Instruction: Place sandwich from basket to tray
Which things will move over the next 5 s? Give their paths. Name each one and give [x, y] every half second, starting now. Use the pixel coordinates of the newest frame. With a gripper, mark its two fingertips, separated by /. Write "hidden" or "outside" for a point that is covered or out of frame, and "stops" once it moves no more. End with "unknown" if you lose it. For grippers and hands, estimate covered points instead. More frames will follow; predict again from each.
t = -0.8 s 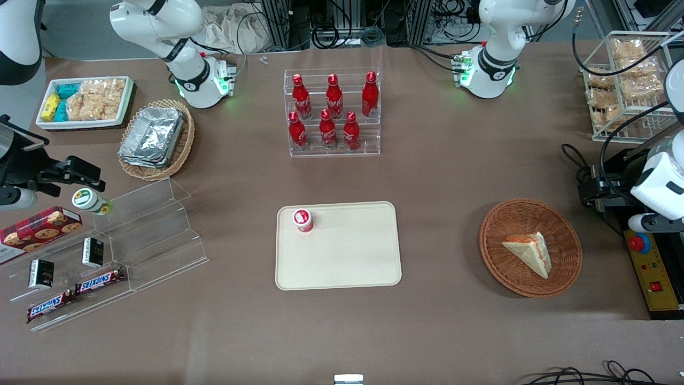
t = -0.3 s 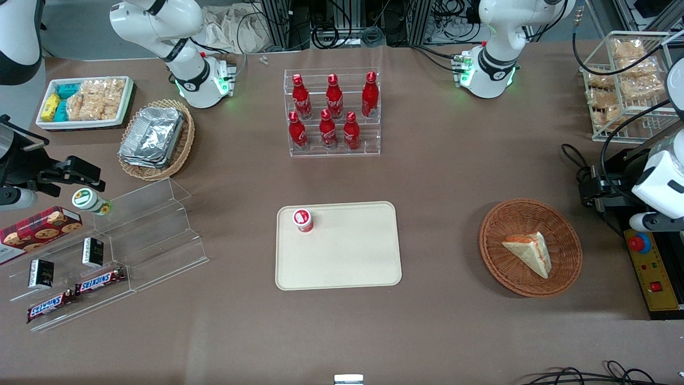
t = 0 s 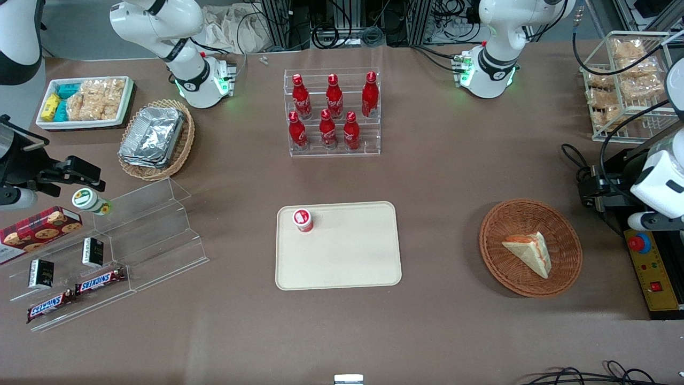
triangular sandwich: [531, 252] [531, 252] [531, 252] [531, 252] [531, 252] [531, 252] [532, 250] [546, 239] [548, 221] [513, 212] [465, 214]
gripper: [581, 198]/[626, 196] [560, 216]/[600, 213] [538, 236]/[572, 228] [530, 249]/[558, 233] [528, 254]/[552, 236] [525, 251]/[548, 234] [530, 247]/[539, 239] [544, 236]/[548, 233] [560, 212]/[565, 209] [517, 202]/[522, 201] [471, 195]/[477, 195]

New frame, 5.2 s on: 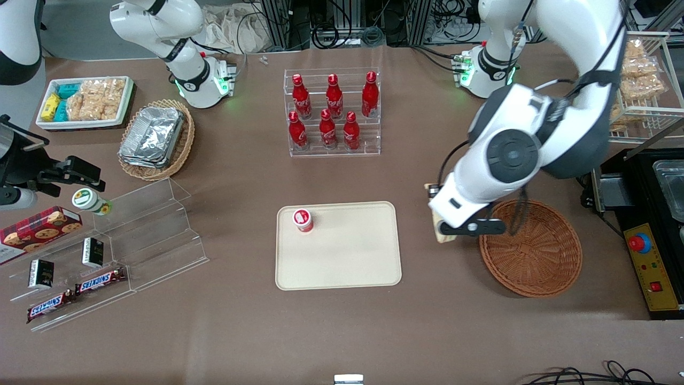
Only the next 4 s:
triangular sandwich: [445, 217] hidden hidden hidden [383, 241] stops
gripper: [446, 200]/[452, 200] [402, 218]/[407, 218] [388, 229]/[392, 229] [380, 231]/[399, 231] [400, 232]/[432, 229] [468, 228]/[505, 220] [526, 220]/[565, 210] [530, 214]/[570, 204] [538, 212]/[579, 201]

